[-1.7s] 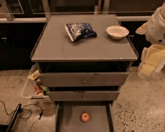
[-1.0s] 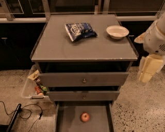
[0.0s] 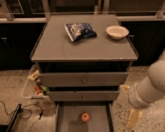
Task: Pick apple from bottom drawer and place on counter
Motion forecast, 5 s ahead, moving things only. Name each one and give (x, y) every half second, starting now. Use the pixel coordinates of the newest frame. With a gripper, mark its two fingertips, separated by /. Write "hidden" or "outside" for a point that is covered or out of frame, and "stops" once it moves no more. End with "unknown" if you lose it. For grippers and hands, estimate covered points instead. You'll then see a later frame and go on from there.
robot gripper with yellow fingers: (120, 86)/(128, 130) (119, 89)/(127, 131) (113, 94)/(119, 131) (104, 101)/(107, 131) (100, 105)/(101, 131) (98, 106)/(98, 131) (95, 107)/(93, 131) (94, 106)/(90, 130) (93, 108)/(90, 131) (92, 109)/(89, 131) (91, 110)/(88, 131)

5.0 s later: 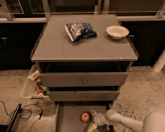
red apple: (85, 117) (85, 117) (85, 117) (85, 117) (85, 117) (85, 118) (85, 118) (87, 117) (91, 115) (93, 111) (95, 108)
robot gripper with yellow fingers: (91, 110)/(88, 131) (91, 108)/(87, 130) (90, 109)/(86, 129) (88, 109)/(84, 128) (86, 110)/(83, 126) (84, 112)/(83, 123) (84, 112)/(82, 123) (86, 112)/(84, 123) (91, 110)/(89, 121) (93, 106)/(91, 117) (95, 102)/(93, 114)

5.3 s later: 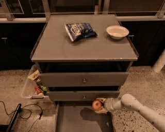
red apple: (97, 105) (97, 105) (98, 104) (101, 100) (106, 88) (109, 75) (109, 70) (102, 61) (92, 46) (86, 37) (90, 37)
robot gripper with yellow fingers: (96, 99)/(95, 112) (96, 98)/(95, 112) (97, 96)/(97, 112) (99, 91)/(99, 109) (104, 78)/(104, 98) (107, 65)/(105, 85) (107, 61)/(105, 80) (100, 52)/(99, 71) (89, 36)/(91, 56) (84, 27)/(85, 46) (90, 28)/(87, 45)

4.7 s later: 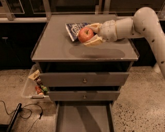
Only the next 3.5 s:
red apple: (86, 35) (92, 37) (96, 39) (97, 42) (97, 44) (97, 44) stops
robot gripper with yellow fingers: (85, 26)/(84, 44) (93, 30)/(89, 45) (97, 32)/(91, 47) (98, 35)/(92, 49) (98, 36)/(92, 50) (98, 37)/(92, 51) (98, 38)/(92, 52) (99, 38)/(92, 53)

